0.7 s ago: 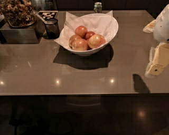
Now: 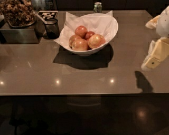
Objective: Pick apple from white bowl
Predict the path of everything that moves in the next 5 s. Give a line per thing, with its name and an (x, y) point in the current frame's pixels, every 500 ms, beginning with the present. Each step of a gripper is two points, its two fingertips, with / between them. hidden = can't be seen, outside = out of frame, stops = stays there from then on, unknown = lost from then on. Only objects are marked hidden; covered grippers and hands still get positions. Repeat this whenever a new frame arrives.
white gripper with yellow fingers: (144, 68)/(147, 26) (136, 53)/(144, 16) (128, 39)/(141, 5) (111, 39)/(124, 8) (105, 38)/(116, 11) (104, 35)/(112, 15) (99, 37)/(107, 18) (93, 40)/(100, 22) (90, 43)/(96, 25) (88, 46)/(95, 28) (88, 48)/(94, 31)

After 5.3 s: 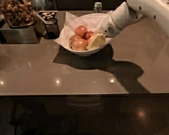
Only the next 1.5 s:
large red-yellow apple: (96, 41) (97, 41) (97, 37) (97, 33)
white gripper with yellow fingers: (88, 49)/(94, 33) (89, 48)/(95, 35) (90, 45)/(95, 32) (90, 42)/(95, 28)

